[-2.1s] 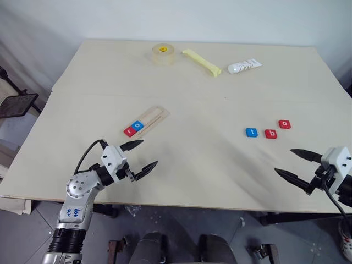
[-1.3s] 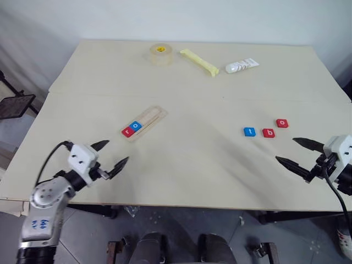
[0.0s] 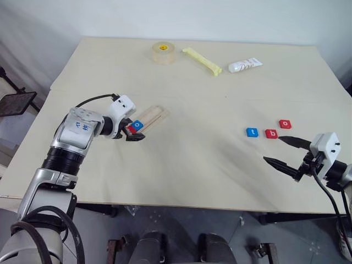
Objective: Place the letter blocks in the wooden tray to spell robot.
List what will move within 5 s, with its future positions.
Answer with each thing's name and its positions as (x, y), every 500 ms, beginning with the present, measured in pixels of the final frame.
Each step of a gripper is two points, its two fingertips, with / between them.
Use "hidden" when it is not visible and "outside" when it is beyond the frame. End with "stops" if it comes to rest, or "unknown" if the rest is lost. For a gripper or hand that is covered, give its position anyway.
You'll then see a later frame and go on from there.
wooden tray: (146, 123) (145, 123) (140, 123) (136, 122) (135, 122) (134, 122) (133, 122) (171, 135) (217, 150) (222, 157) (227, 162)
red letter r block: (130, 131) (128, 131) (123, 130) (118, 130) (117, 130) (117, 130) (117, 130) (151, 138) (193, 149) (199, 155) (203, 159)
blue letter o block: (137, 125) (136, 125) (131, 125) (126, 125) (125, 124) (125, 125) (124, 125) (160, 135) (204, 148) (210, 155) (214, 159)
left gripper: (132, 121)/(145, 136) (131, 122)/(144, 137) (127, 122)/(141, 137) (123, 121)/(136, 135) (121, 120)/(134, 134) (118, 121)/(131, 135) (114, 122)/(128, 136) (152, 131)/(160, 147) (198, 142)/(199, 161) (203, 148)/(204, 167) (208, 153)/(208, 170)
right gripper: (263, 157)/(278, 137) (263, 156)/(278, 136) (264, 156)/(278, 136) (264, 155)/(279, 135) (264, 154)/(279, 135) (264, 154)/(279, 134) (264, 154)/(279, 134) (268, 161)/(282, 141) (272, 172)/(286, 151) (279, 179)/(292, 156) (282, 175)/(295, 153)

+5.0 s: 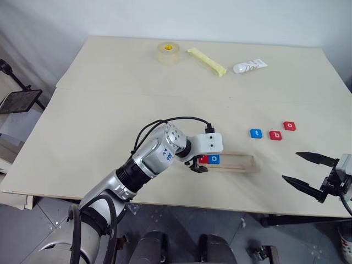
red letter b block: (276, 135) (275, 135) (274, 135) (273, 135) (272, 134) (273, 135) (272, 134) (271, 131) (273, 143) (277, 158) (274, 160)
red letter o block: (289, 126) (289, 125) (288, 125) (287, 125) (286, 125) (287, 125) (285, 124) (282, 123) stops
blue letter t block: (256, 134) (255, 133) (255, 133) (254, 133) (253, 133) (254, 133) (252, 132) stops
left gripper: (208, 153)/(208, 170) (212, 144)/(215, 164) (191, 144)/(197, 168) (184, 143)/(190, 168) (179, 143)/(183, 169) (175, 139)/(180, 165) (175, 137)/(178, 163) (175, 139)/(178, 166) (175, 141)/(178, 168) (176, 143)/(178, 170) (177, 145)/(179, 173)
right gripper: (282, 175)/(295, 153) (282, 168)/(299, 147) (277, 148)/(302, 140) (282, 154)/(307, 147) (288, 157)/(313, 150) (277, 147)/(302, 141) (269, 138)/(288, 135) (266, 135)/(278, 134) (268, 146)/(280, 146) (271, 160)/(284, 161) (264, 162)/(283, 164)

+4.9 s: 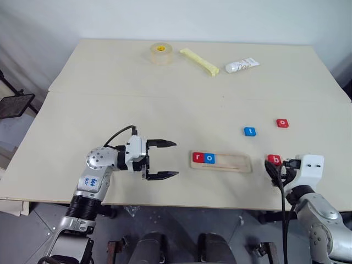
red letter b block: (274, 160) (274, 160) (274, 160) (274, 160) (265, 159) (230, 160) (225, 160) stops
red letter o block: (282, 123) (282, 123) (282, 123) (283, 123) (284, 124) (287, 125) stops
right gripper: (265, 160)/(283, 162) (265, 167)/(285, 161) (271, 168)/(283, 151) (271, 166)/(276, 153) (262, 165)/(263, 153) (228, 166)/(229, 153) (223, 165)/(223, 153) (221, 168)/(222, 148) (232, 164)/(238, 142) (274, 152)/(291, 138) (305, 163)/(326, 152)

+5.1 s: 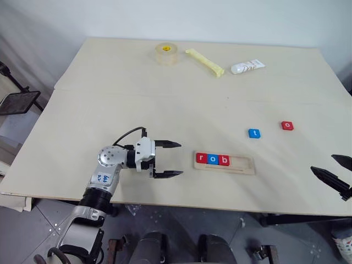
red letter o block: (287, 125) (288, 126) (290, 127) (287, 126) (285, 124) (282, 123) (278, 131) (276, 158) (276, 164) stops
right gripper: (311, 167)/(331, 155) (313, 164)/(333, 152) (288, 140)/(307, 133) (282, 131)/(300, 127) (277, 127)/(293, 126) (276, 126)/(288, 125) (272, 133)/(285, 133) (269, 160)/(284, 160) (266, 163)/(285, 164) (267, 170)/(286, 162) (274, 178)/(284, 158)

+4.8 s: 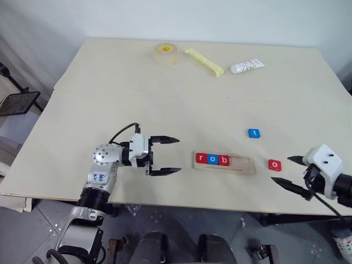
red letter o block: (274, 165) (277, 167) (273, 164) (262, 156) (240, 154) (238, 159) (237, 161) stops
right gripper: (271, 177)/(287, 158) (278, 179)/(281, 157) (274, 170)/(276, 159) (263, 163)/(265, 151) (242, 160)/(242, 148) (240, 165)/(240, 153) (238, 168)/(237, 150) (234, 164)/(232, 147) (233, 150)/(233, 148) (231, 155)/(231, 153) (257, 153)/(259, 148)

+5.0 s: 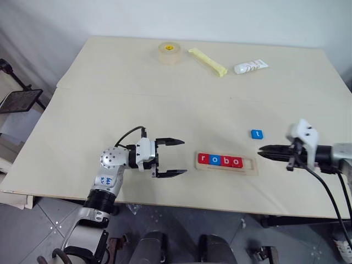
blue letter t block: (257, 134) (259, 135) (255, 134) (257, 134) (256, 134) (254, 134) (273, 152) (287, 167) (285, 169) stops
right gripper: (257, 153)/(259, 148) (295, 172)/(311, 155) (285, 162)/(303, 147) (252, 136)/(271, 128) (247, 135)/(265, 130) (244, 134)/(259, 133) (265, 152)/(279, 152) (279, 166)/(295, 166) (276, 174)/(296, 164) (279, 180)/(290, 160) (283, 183)/(286, 160)

